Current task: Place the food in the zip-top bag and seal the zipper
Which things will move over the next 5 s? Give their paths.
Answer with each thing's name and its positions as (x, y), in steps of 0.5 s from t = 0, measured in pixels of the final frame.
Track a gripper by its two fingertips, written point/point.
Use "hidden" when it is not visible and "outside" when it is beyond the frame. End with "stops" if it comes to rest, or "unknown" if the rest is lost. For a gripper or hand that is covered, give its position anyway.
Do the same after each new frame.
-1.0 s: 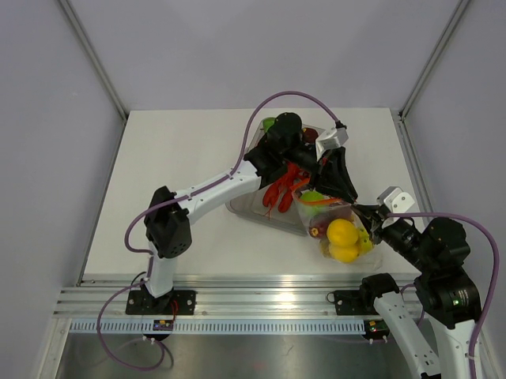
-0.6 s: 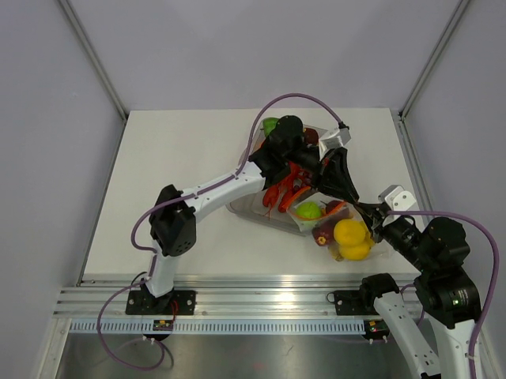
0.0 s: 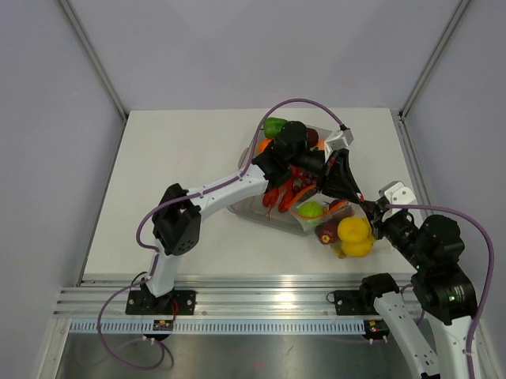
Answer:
robot's left gripper: (361, 197)/(360, 200) (363, 194)/(361, 198) (363, 194)/(363, 195) (363, 195)/(363, 195) (364, 195)/(364, 195) (362, 197)/(362, 197) (350, 196)/(350, 196) (346, 200)/(346, 201) stops
robot's right gripper: (361, 200)/(361, 200) (362, 199)/(362, 199) (362, 198)/(362, 198) (365, 196)/(365, 196) (371, 195)/(371, 195) (362, 201)/(363, 201) (353, 203)/(364, 196) (346, 205)/(356, 199) (348, 202)/(349, 202) (358, 196)/(358, 196) (350, 200)/(363, 194)

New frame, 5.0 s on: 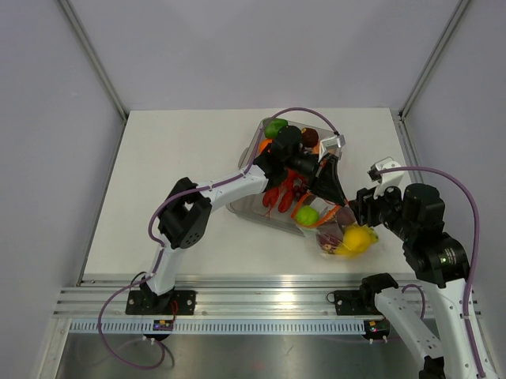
clear zip-top bag of toy food with orange zipper: (334, 227) (334, 228) (334, 229) (334, 231) (340, 229) (358, 225) (371, 223) (367, 216) (361, 203) (359, 196) (359, 196)
robot's left gripper: (346, 202)/(346, 202) (345, 204)/(345, 204) (343, 205)/(343, 205) (341, 203)/(341, 204) (342, 203)/(342, 203) (335, 207)/(335, 208) (323, 209)/(323, 209) (315, 215)/(315, 215) (336, 215)/(335, 228) (295, 162)/(304, 178) (265, 159)/(284, 174)
robot's right gripper: (349, 202)/(363, 195) (341, 211)/(354, 201) (339, 211)/(352, 202) (340, 209)/(340, 209) (356, 203)/(356, 203) (397, 189)/(397, 189) (415, 191)/(415, 191) (405, 188)/(405, 188) (368, 156)/(392, 157) (370, 142)/(403, 148) (374, 153)/(408, 160)

